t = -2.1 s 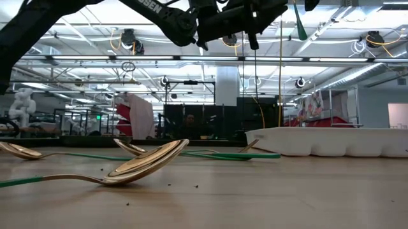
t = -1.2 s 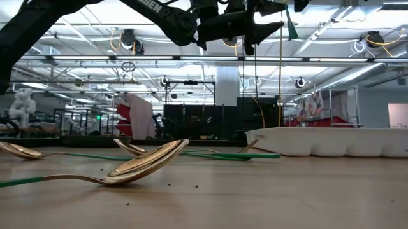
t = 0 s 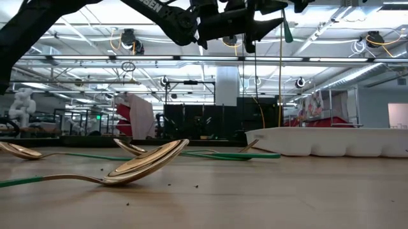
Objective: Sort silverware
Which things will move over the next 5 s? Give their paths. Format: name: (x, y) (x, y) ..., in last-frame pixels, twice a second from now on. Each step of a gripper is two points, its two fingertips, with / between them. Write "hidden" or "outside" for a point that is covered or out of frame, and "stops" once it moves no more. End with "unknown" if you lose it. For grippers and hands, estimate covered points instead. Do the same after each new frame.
gold fork with green handle: (284, 14) (285, 15) (279, 37) (296, 54) (314, 70) (326, 87) (331, 103) (321, 62) (308, 48) (313, 29) (315, 30)
robot's left gripper: (285, 17)/(289, 2) (287, 11)/(287, 10) (282, 37)/(282, 37) (283, 49)/(283, 49) (303, 81)/(303, 81) (339, 93)/(339, 93) (341, 107)/(341, 107) (329, 47)/(329, 47) (309, 38)/(309, 38) (317, 21)/(317, 21) (320, 18)/(320, 18)
robot's right gripper: outside outside outside outside outside outside outside outside outside (309, 4)/(309, 10) (307, 1)/(306, 5)

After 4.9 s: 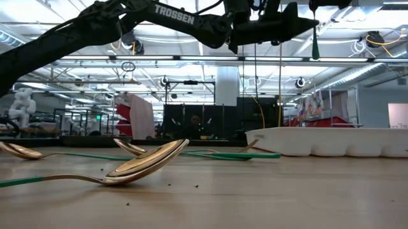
gold fork with green handle: (315, 29) (313, 32) (307, 42) (307, 62) (309, 84) (318, 106) (334, 119) hidden hidden hidden hidden
robot's left gripper: (319, 19)/(319, 19) (317, 24)/(317, 24) (303, 54)/(309, 46) (294, 70)/(300, 58) outside outside outside outside outside outside (202, 1)/outside
robot's right gripper: (307, 0)/(307, 5) (306, 9)/(306, 9) (300, 22)/(300, 22) (307, 31)/(307, 31) (303, 75)/(303, 75) (310, 100)/(310, 100) (331, 120)/(331, 120) (339, 132)/(339, 132) (339, 140)/(339, 140) (328, 129)/(328, 129) (343, 134)/(343, 134)

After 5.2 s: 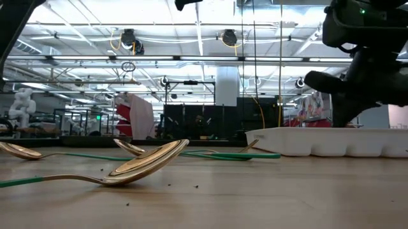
robot's left gripper: outside outside outside (198, 4)/outside (197, 5)/outside (197, 7)/outside (197, 11)/(197, 4) (197, 11)/(198, 4) (197, 14)/(197, 7) (205, 7)/outside outside
robot's right gripper: (336, 130)/(336, 130) (333, 128)/(333, 128) (328, 125)/(327, 125) (344, 131)/(344, 131) (335, 126)/(335, 126) (352, 143)/(352, 143) (343, 143)/(343, 143) (341, 145)/(335, 143) (327, 131)/(310, 123) (304, 65)/(298, 61) (350, 47)/(345, 53)

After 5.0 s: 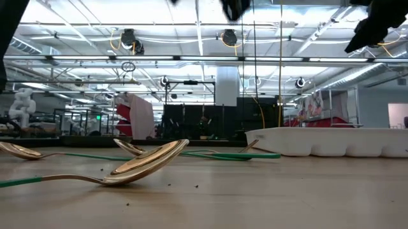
gold fork with green handle: (217, 151) (217, 151) (217, 151) (217, 151) (217, 151) (217, 151) (217, 151) (217, 151) (217, 151) (218, 150) (220, 134)
robot's left gripper: outside outside outside outside (160, 6)/outside (183, 72)/(189, 56) (206, 113)/(208, 107) (210, 138)/(209, 137) (216, 140)/(213, 142) (213, 169)/(212, 171) (227, 146)/(227, 146)
robot's right gripper: (350, 47)/(345, 53) (341, 39)/(337, 46) (342, 41)/(338, 47) (339, 23)/(333, 34) (330, 27)/(325, 38) (323, 37)/(317, 48) (323, 36)/(317, 49) (323, 36)/(318, 49) (323, 36)/(318, 49) (322, 39)/(317, 50) (319, 39)/(316, 50)

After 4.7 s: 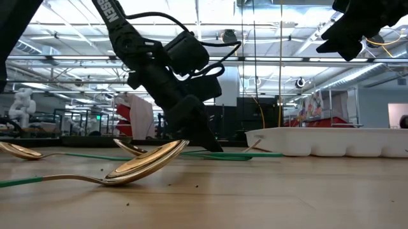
gold fork with green handle: (219, 150) (221, 123) (238, 59) (243, 37) (245, 32) (245, 31) (247, 35) (281, 55) (309, 72) (330, 88) (357, 111)
robot's left gripper: (212, 170)/(212, 171) (233, 125)/(233, 125) (251, 58)/(251, 58) (256, 27)/(257, 27) (257, 26)/(257, 26) (256, 26)/(257, 26) (250, 39)/(259, 36) (241, 45)/(256, 43) (223, 32)/(238, 31) (191, 14)/(204, 15) (167, 20)/(178, 24)
robot's right gripper: (322, 39)/(317, 51) (320, 38)/(316, 49) (300, 30)/(301, 45) (277, 10)/(282, 24) (264, 7)/(270, 21) (263, 12)/(263, 12) (263, 17)/(263, 17) (280, 40)/(280, 40) (298, 51)/(298, 51) (318, 78)/(318, 78) (351, 113)/(351, 113)

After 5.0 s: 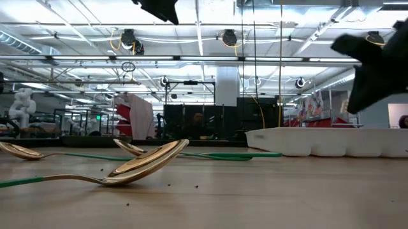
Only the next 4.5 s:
gold fork with green handle: (357, 111) (361, 125) (356, 130) hidden hidden hidden hidden hidden hidden hidden
robot's left gripper: (167, 20)/(178, 24) (165, 23)/(176, 27) (164, 24)/(175, 28) (164, 24)/(175, 28) (162, 26)/(173, 30) (184, 29)/(191, 21) (212, 66)/(207, 57) (239, 91)/(235, 78) (249, 128)/(243, 120) (260, 174)/(260, 179)
robot's right gripper: (351, 113)/(351, 113) (357, 127)/(357, 127) (351, 135)/(351, 135) (357, 142)/(355, 142) (355, 140)/(337, 134) (324, 78)/(313, 68) (332, 12)/(329, 17) (340, 27)/(333, 34) (341, 36)/(334, 43) (339, 35)/(332, 42)

